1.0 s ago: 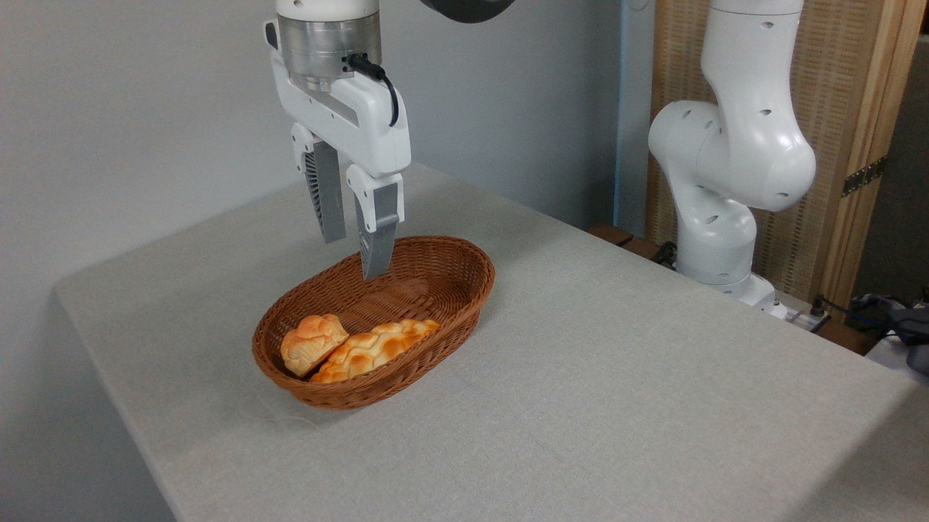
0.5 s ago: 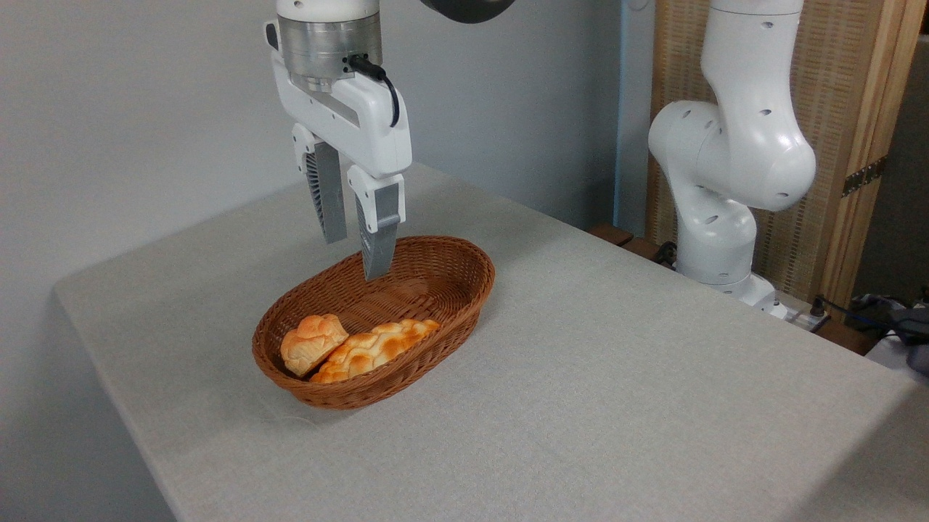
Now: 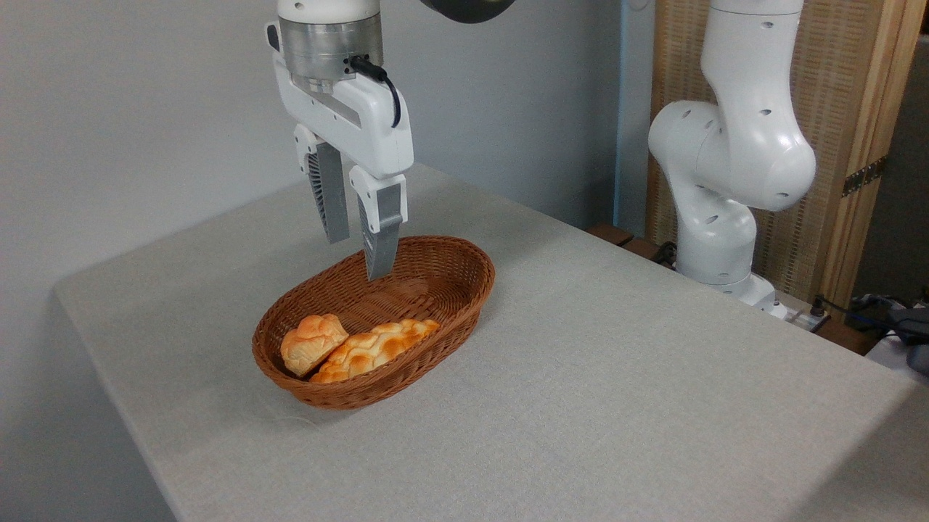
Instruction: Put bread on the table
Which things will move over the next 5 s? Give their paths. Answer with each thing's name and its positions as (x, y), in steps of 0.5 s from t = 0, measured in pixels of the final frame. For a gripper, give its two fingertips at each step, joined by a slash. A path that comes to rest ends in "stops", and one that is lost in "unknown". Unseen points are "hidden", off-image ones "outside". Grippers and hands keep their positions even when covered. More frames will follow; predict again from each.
round knotted bread roll: (314, 344) (314, 344) (314, 344) (314, 344) (314, 344) (314, 344) (314, 343) (310, 339) (304, 327) (343, 340) (403, 403)
robot gripper: (338, 241)/(377, 278) (338, 241)/(379, 277) (334, 244)/(375, 281) (318, 265)/(357, 306) (304, 297)/(340, 337) (308, 317)/(340, 356) (304, 327)/(330, 362) (302, 327)/(318, 349) (298, 311)/(316, 335) (334, 318)/(363, 349) (394, 381)/(428, 413)

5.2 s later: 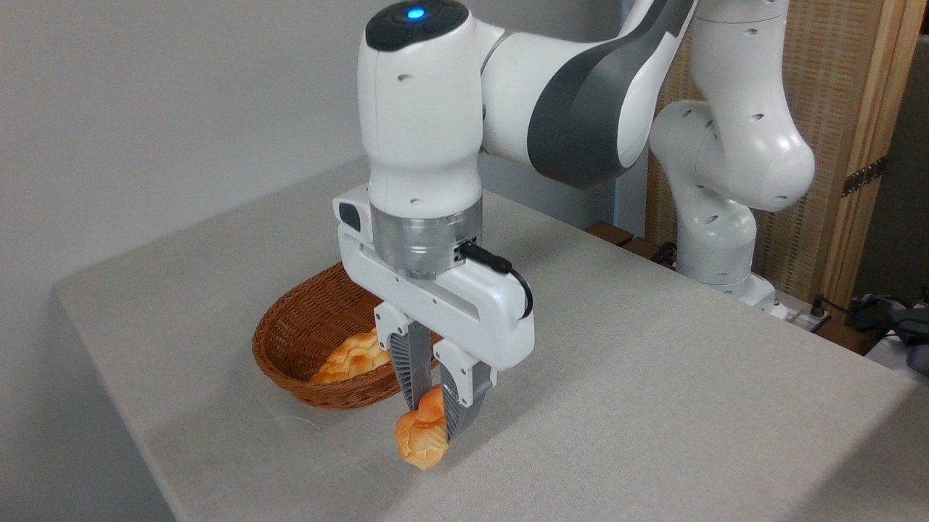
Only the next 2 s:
round knotted bread roll: (427, 428) (462, 465) (470, 470) (478, 475) (485, 479)
robot gripper: (418, 406)/(454, 438) (418, 419)/(464, 452) (377, 356)/(422, 391) (336, 293)/(379, 330) (303, 242)/(345, 281)

